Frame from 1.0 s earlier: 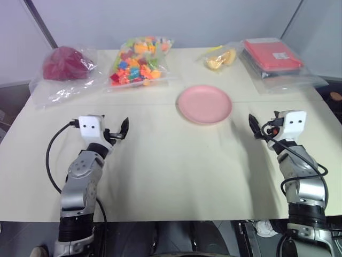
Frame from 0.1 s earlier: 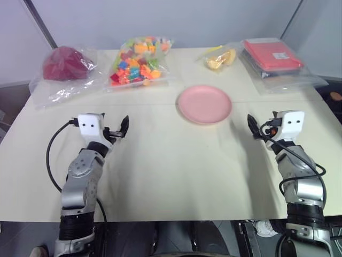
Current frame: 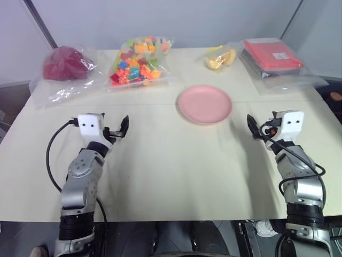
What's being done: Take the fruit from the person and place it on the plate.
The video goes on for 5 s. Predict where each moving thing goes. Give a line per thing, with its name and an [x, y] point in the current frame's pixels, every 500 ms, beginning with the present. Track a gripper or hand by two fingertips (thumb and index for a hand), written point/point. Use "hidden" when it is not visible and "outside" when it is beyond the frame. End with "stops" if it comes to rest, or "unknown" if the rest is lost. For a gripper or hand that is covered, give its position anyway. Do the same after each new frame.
yellow-red mango: hidden hidden [172, 58] [161, 68] [161, 67] [160, 66] [164, 71] [176, 82] [193, 80] [192, 98] [189, 98]
left gripper: [104, 113]/[128, 115] [103, 112]/[127, 115] [103, 112]/[127, 115] [108, 104]/[132, 107] [122, 81]/[145, 86] [134, 65]/[157, 71] [149, 68]/[171, 75] [165, 78]/[185, 86] [185, 77]/[203, 84] [185, 80]/[203, 82] [173, 46]/[195, 57]
right gripper: [247, 114]/[273, 111] [246, 114]/[270, 112] [246, 114]/[270, 112] [234, 114]/[255, 105] [223, 114]/[241, 100] [220, 117]/[239, 104] [220, 116]/[240, 104] [221, 116]/[241, 104] [222, 115]/[243, 103] [224, 114]/[247, 103] [228, 108]/[252, 96]
human hand: outside outside [172, 43]/[173, 72] [157, 52]/[165, 85] [156, 50]/[165, 84] [156, 49]/[164, 85] [176, 54]/[183, 85] [229, 67]/[231, 85] [322, 97]/[323, 103] [331, 95]/[334, 107] [329, 94]/[331, 105]

